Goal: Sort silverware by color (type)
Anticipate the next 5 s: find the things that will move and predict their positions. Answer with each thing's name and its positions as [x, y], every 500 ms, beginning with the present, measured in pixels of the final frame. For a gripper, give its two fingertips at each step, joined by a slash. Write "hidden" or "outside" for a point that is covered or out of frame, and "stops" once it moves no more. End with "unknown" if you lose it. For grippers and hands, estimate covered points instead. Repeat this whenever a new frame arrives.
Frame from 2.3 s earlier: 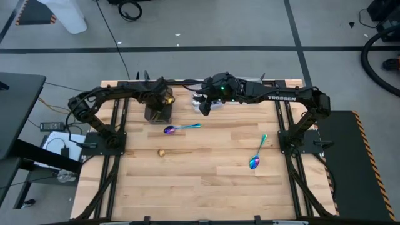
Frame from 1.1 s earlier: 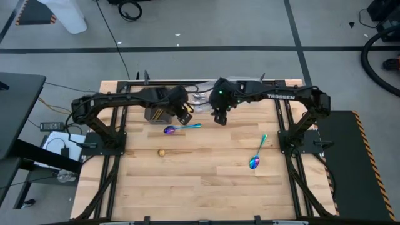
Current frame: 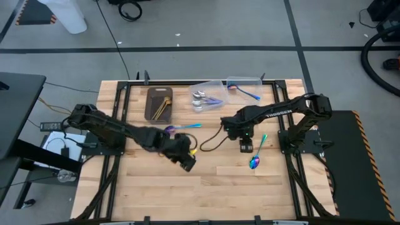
iridescent rainbow spoon: [258, 154] [258, 154] [258, 154] [257, 154] [255, 153] [254, 153] hidden hidden hidden hidden [248, 83]
robot's left gripper: [188, 160]/[192, 163] [186, 171]/[190, 175] [182, 179]/[186, 183] [179, 179]/[183, 184] [179, 179]/[183, 184] [179, 178]/[182, 183] [183, 174]/[187, 178] [185, 173]/[189, 177] [186, 144]/[191, 148] [187, 127]/[192, 130] [189, 125]/[194, 128]
robot's right gripper: [244, 146]/[244, 140] [257, 147]/[256, 142] [266, 153]/[261, 148] [262, 155]/[258, 149] [258, 157]/[254, 152] [255, 158]/[255, 157] [249, 158]/[248, 158] [240, 150]/[239, 149] [227, 123]/[227, 123] [228, 88]/[228, 88] [237, 80]/[237, 80]

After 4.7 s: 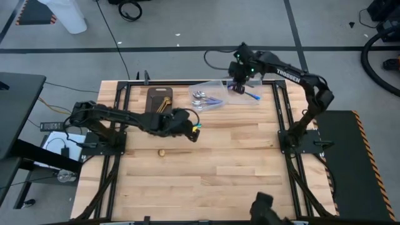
iridescent rainbow spoon: hidden [248, 83] [249, 85] [250, 88] [249, 91] stops
robot's left gripper: [188, 125]/[194, 127] [188, 127]/[192, 131] [187, 130]/[191, 133] [187, 130]/[191, 134] [187, 131]/[191, 134] [186, 133]/[191, 136] [183, 136]/[187, 140] [181, 127]/[185, 132] [183, 129]/[186, 134] [174, 145]/[176, 151] [169, 150]/[170, 156]
robot's right gripper: [233, 82]/[233, 82] [240, 80]/[240, 80] [242, 83]/[243, 83] [245, 87]/[245, 87] [247, 87]/[247, 86] [246, 87]/[248, 85] [243, 90]/[246, 87] [243, 87]/[245, 84] [240, 87]/[242, 84] [236, 86]/[238, 83] [231, 93]/[233, 89]

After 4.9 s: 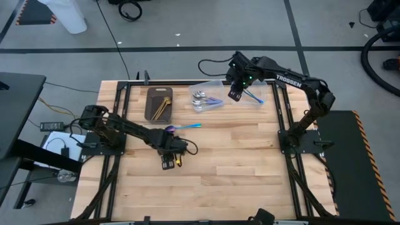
small gold spoon: [172, 153] [172, 153] [173, 153] [184, 136] [188, 114] [187, 88] [186, 82] [187, 82] [188, 83] stops
robot's left gripper: [169, 150]/[170, 156] [168, 151]/[169, 155] [169, 153]/[170, 153] [182, 142]/[182, 142] [187, 119]/[187, 119] [190, 92]/[190, 92] [187, 83]/[188, 83] [190, 84]/[191, 84] stops
robot's right gripper: [232, 91]/[234, 88] [229, 96]/[231, 93] [229, 98]/[230, 95] [219, 103]/[220, 100] [210, 91]/[210, 88] [205, 96]/[205, 92] [197, 88]/[199, 83] [194, 92]/[195, 87] [196, 95]/[198, 87] [188, 93]/[190, 84] [188, 91]/[189, 85]

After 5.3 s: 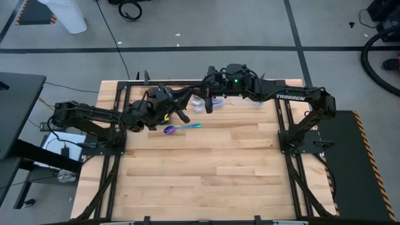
small gold spoon: [182, 87] [184, 89] [191, 96] [200, 109] [201, 114] [199, 111] [197, 111] [195, 109] [191, 107] [185, 106] hidden
robot's left gripper: [191, 86]/[193, 89] [190, 88]/[192, 91] [180, 89]/[182, 93] [179, 99]/[181, 103] [192, 114]/[195, 117] [200, 118]/[203, 123] [201, 120]/[203, 123] [202, 121]/[202, 121] [196, 121]/[197, 121] [177, 112]/[177, 113] [162, 111]/[163, 111]
robot's right gripper: [188, 90]/[189, 87] [193, 96]/[193, 95] [201, 97]/[201, 96] [212, 110]/[212, 108] [216, 115]/[215, 114] [214, 116]/[214, 114] [210, 113]/[210, 112] [206, 112]/[205, 110] [205, 114]/[202, 105] [208, 111]/[206, 100] [213, 106]/[213, 96]

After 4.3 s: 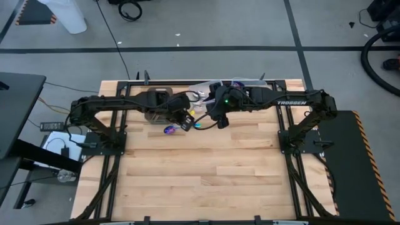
small gold spoon: [185, 106] hidden hidden [165, 108] stops
robot's left gripper: [185, 119]/[186, 119] [166, 108]/[167, 109] [160, 111]/[160, 111] [160, 109]/[161, 109] [159, 109]/[164, 111] [158, 107]/[164, 108] [157, 106]/[162, 106] [162, 104]/[165, 103] [167, 100]/[169, 100] stops
robot's right gripper: [206, 112]/[203, 101] [212, 107]/[211, 96] [213, 106]/[213, 96] [212, 114]/[211, 104] [208, 123]/[207, 114] [196, 130]/[195, 122] [186, 134]/[185, 126] [183, 133]/[182, 126] [187, 130]/[187, 127] [190, 137]/[190, 136] [194, 133]/[194, 132]

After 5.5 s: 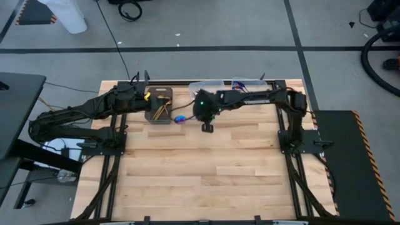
iridescent purple and teal spoon: [191, 117] [200, 97] [209, 91] [217, 81] [226, 71] [238, 66] [246, 64] [246, 63] [242, 73] [245, 82] [248, 90]
robot's left gripper: [167, 100]/[169, 99] [167, 100]/[169, 99] [167, 103]/[169, 103] [166, 103]/[169, 103] [166, 101]/[169, 101] [166, 101]/[169, 101] [166, 92]/[169, 93] [164, 82]/[167, 85] [164, 86]/[167, 88] stops
robot's right gripper: [198, 121]/[198, 120] [206, 101]/[207, 100] [213, 96]/[214, 95] [219, 88]/[219, 87] [231, 76]/[232, 75] [242, 72]/[243, 71] [249, 69]/[250, 68] [249, 69]/[250, 68] [247, 78]/[247, 77] [252, 85]/[253, 84] [255, 92]/[256, 91]

